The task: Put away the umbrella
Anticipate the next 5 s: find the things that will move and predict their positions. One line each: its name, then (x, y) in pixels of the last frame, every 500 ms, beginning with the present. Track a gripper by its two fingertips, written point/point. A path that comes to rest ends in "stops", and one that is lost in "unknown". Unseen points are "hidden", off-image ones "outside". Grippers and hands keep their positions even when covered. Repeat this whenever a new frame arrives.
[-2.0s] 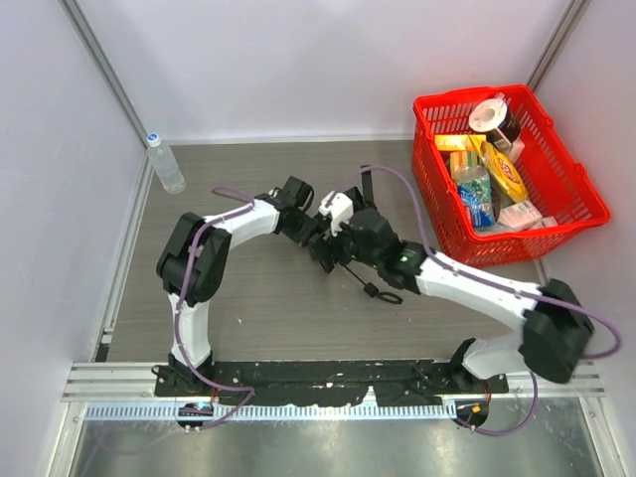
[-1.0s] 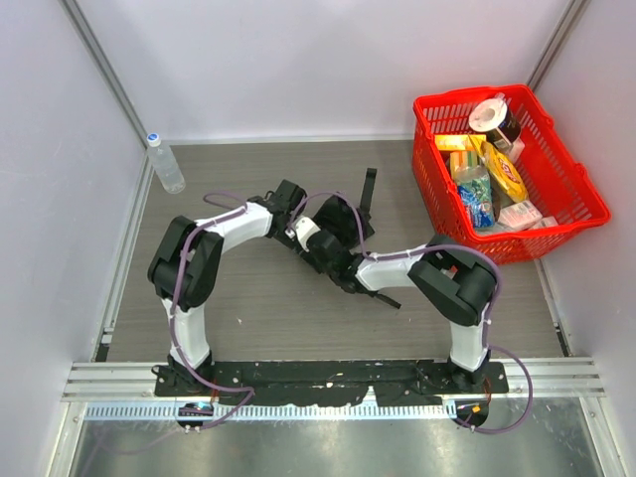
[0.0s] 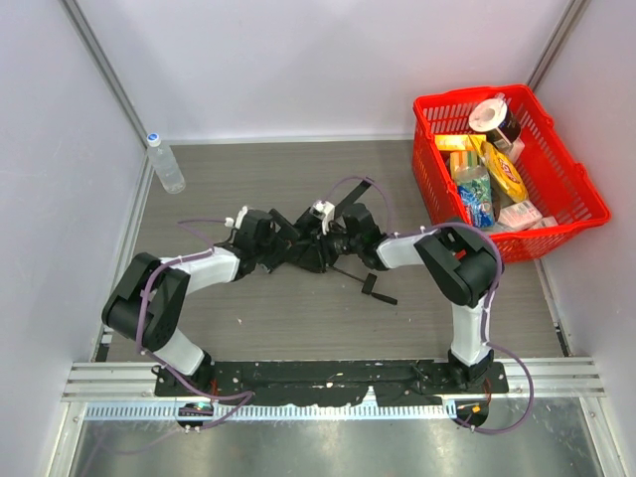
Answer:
robot's left gripper: (285, 257)/(303, 234) (290, 251)/(295, 244) (291, 252)/(297, 243) (290, 254)/(297, 245) (289, 257)/(297, 247) (289, 259)/(296, 249) (278, 266)/(297, 240) (276, 268)/(293, 244) (283, 270)/(297, 245) (292, 263)/(299, 248) (298, 259)/(304, 245)
robot's right gripper: (300, 264)/(303, 260) (297, 263)/(300, 262) (299, 264)/(314, 257) (294, 268)/(314, 243) (290, 271)/(306, 243) (297, 261)/(305, 252) (294, 264)/(301, 255) (293, 269)/(299, 262) (290, 270)/(294, 267) (293, 264)/(296, 262) (294, 263)/(304, 256)

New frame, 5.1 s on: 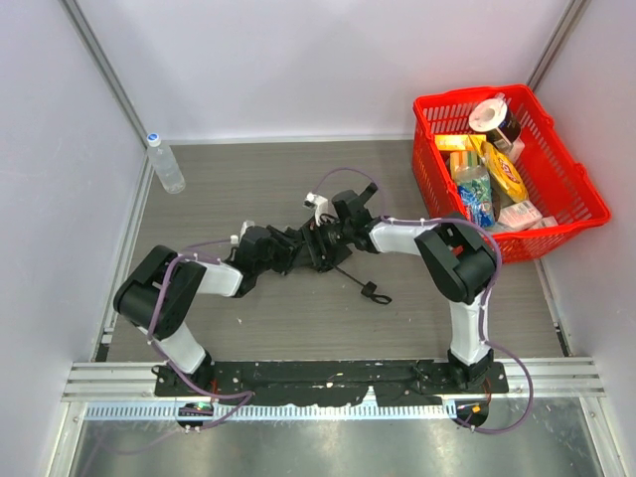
black folding umbrella: (317, 252) (317, 253) (317, 254) (317, 254) (314, 256) (312, 257) (311, 257) (311, 258) (311, 259) (309, 261) (308, 264)
robot's left gripper: (300, 258)/(306, 245) (300, 262)/(307, 249) (300, 263)/(308, 250) (297, 263)/(304, 252) (288, 266)/(298, 250) (289, 263)/(300, 245) (287, 258)/(294, 248) (288, 259)/(294, 249) (288, 259)/(294, 249) (286, 259)/(292, 250) (270, 272)/(289, 249)
robot's right gripper: (296, 264)/(309, 255) (316, 261)/(336, 241) (302, 280)/(316, 254) (305, 262)/(312, 252) (297, 264)/(304, 255) (295, 264)/(300, 258) (290, 262)/(295, 259) (300, 269)/(318, 254) (284, 271)/(303, 248) (292, 259)/(296, 253) (289, 265)/(294, 260)

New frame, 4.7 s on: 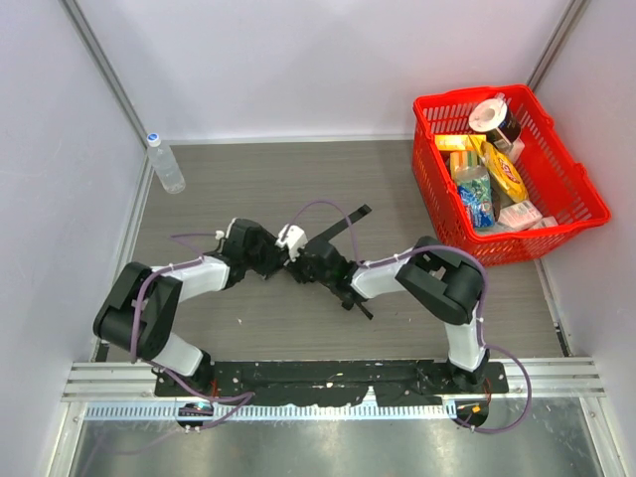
robot's left gripper: (281, 265)/(291, 250) (271, 272)/(290, 249) (287, 261)/(293, 252) (287, 261)/(292, 253) (287, 262)/(292, 253) (287, 263)/(293, 254) (287, 266)/(293, 256) (276, 272)/(291, 249) (286, 263)/(293, 252) (290, 260)/(294, 254) (295, 267)/(300, 260)
robot's right gripper: (288, 265)/(294, 258) (289, 269)/(292, 265) (289, 265)/(291, 265) (288, 264)/(299, 262) (301, 264)/(316, 251) (285, 276)/(300, 257) (290, 271)/(301, 257) (287, 269)/(294, 259) (288, 267)/(292, 261) (290, 266)/(298, 260) (295, 274)/(308, 265)

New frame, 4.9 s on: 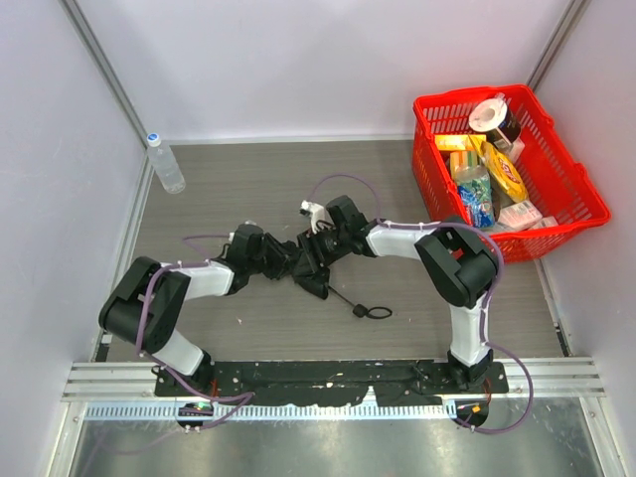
black folding umbrella: (308, 273) (307, 277) (306, 277) (304, 274) (303, 267) (303, 266) (302, 266) (301, 267) (300, 266) (297, 267) (294, 270)
robot's left gripper: (295, 266)/(300, 259) (293, 270)/(298, 263) (291, 275)/(296, 268) (288, 272)/(293, 264) (271, 275)/(290, 254) (277, 269)/(287, 258) (283, 261)/(287, 255) (283, 263)/(288, 256) (284, 263)/(288, 256) (272, 272)/(289, 250) (278, 265)/(285, 257)
robot's right gripper: (295, 273)/(307, 264) (292, 277)/(310, 266) (297, 291)/(313, 270) (301, 279)/(308, 270) (295, 275)/(299, 268) (295, 275)/(297, 271) (297, 272)/(301, 268) (291, 282)/(306, 265) (301, 271)/(308, 262) (287, 277)/(291, 271) (289, 275)/(291, 274)

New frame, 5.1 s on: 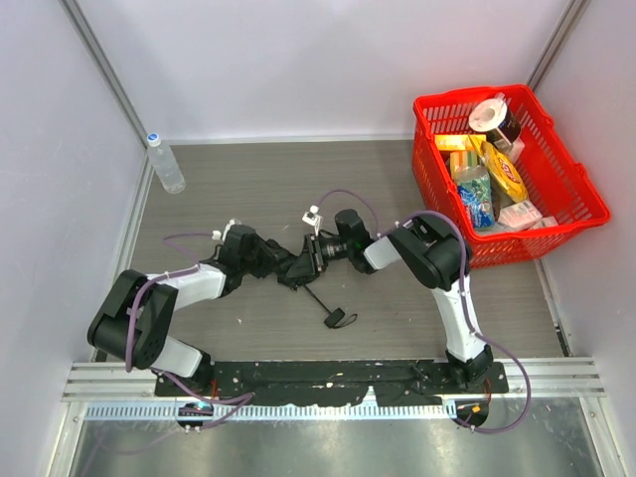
robot's left gripper: (280, 264)/(284, 258) (279, 266)/(286, 258) (281, 271)/(286, 261) (283, 272)/(288, 261) (286, 272)/(291, 261) (288, 273)/(292, 261) (280, 278)/(292, 255) (275, 280)/(290, 261) (283, 271)/(288, 263) (286, 279)/(290, 269) (281, 281)/(286, 270)
robot's right gripper: (288, 278)/(291, 276) (287, 277)/(298, 271) (288, 261)/(304, 248) (287, 275)/(303, 259) (290, 283)/(301, 271) (292, 280)/(304, 265) (286, 281)/(295, 269) (286, 286)/(291, 281) (285, 283)/(294, 275) (284, 289)/(301, 270) (285, 284)/(297, 270)

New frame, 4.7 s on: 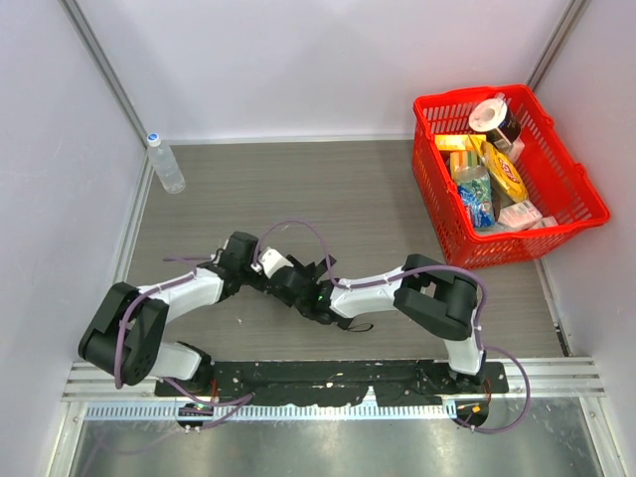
black folding umbrella: (297, 279) (295, 277) (292, 277) (290, 278) (290, 280) (294, 278) (297, 276) (300, 275) (300, 276) (300, 270) (298, 251)
robot's left gripper: (284, 281)/(289, 270) (273, 285)/(287, 257) (265, 283)/(284, 259) (272, 272)/(281, 262) (277, 270)/(282, 264) (281, 274)/(285, 266) (283, 275)/(287, 266) (276, 280)/(291, 255) (280, 275)/(292, 258) (282, 271)/(286, 264) (284, 226)/(287, 220)
robot's right gripper: (287, 283)/(299, 270) (283, 282)/(295, 269) (277, 287)/(284, 277) (277, 285)/(283, 284) (278, 284)/(288, 282) (280, 292)/(297, 275) (289, 283)/(298, 273) (287, 282)/(295, 272) (287, 283)/(295, 276) (286, 290)/(300, 278) (293, 239)/(318, 229)

